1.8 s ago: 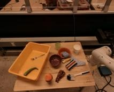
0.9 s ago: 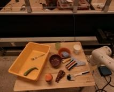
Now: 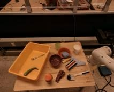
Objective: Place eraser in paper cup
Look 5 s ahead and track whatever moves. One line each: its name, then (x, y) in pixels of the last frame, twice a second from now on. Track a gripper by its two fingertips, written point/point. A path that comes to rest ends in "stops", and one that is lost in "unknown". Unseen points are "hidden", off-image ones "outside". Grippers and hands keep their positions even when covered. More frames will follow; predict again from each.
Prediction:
robot's right gripper: (91, 68)/(86, 58) (91, 68)/(86, 58) (89, 67)/(85, 56) (89, 67)/(84, 56) (84, 69)/(80, 57) (82, 69)/(81, 58) (81, 68)/(80, 58) (80, 67)/(78, 57) (77, 68)/(76, 57) (75, 67)/(74, 57) (74, 67)/(73, 57)

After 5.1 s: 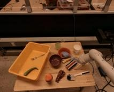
striped eraser: (71, 65) (71, 65) (71, 65) (71, 65) (72, 65) (71, 66) (69, 67) (70, 68) stops
robot's right gripper: (74, 67)/(73, 57) (74, 66)/(72, 58) (73, 63)/(73, 61) (75, 63)/(75, 62) (76, 63)/(76, 62) (76, 64)/(75, 62) (74, 67)/(72, 61) (76, 70)/(73, 59) (77, 70)/(74, 59) (77, 70)/(74, 59) (75, 70)/(73, 60)

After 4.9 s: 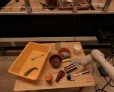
striped eraser: (71, 68) (70, 68) (70, 68) (71, 68) (72, 66) (75, 63) (82, 60) (87, 54) (87, 48) (85, 47) (83, 46)
gray triangular cloth: (76, 64) (77, 65) (77, 65) (78, 65) (79, 66) stops
robot's right gripper: (75, 70)/(73, 59) (74, 71)/(72, 60) (72, 68)/(71, 63) (73, 66)/(72, 65) (74, 64)/(74, 63) (76, 61)/(76, 61) (85, 58)/(85, 57) (90, 53)/(90, 53) (90, 47)/(90, 47) (89, 45)/(89, 45) (85, 44)/(85, 44)

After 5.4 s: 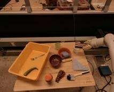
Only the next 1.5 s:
striped eraser: (81, 45) (80, 45) (79, 45) (78, 45)
robot's right gripper: (83, 44)/(83, 44) (81, 45)/(81, 44) (79, 47)/(80, 42) (79, 49)/(81, 40)

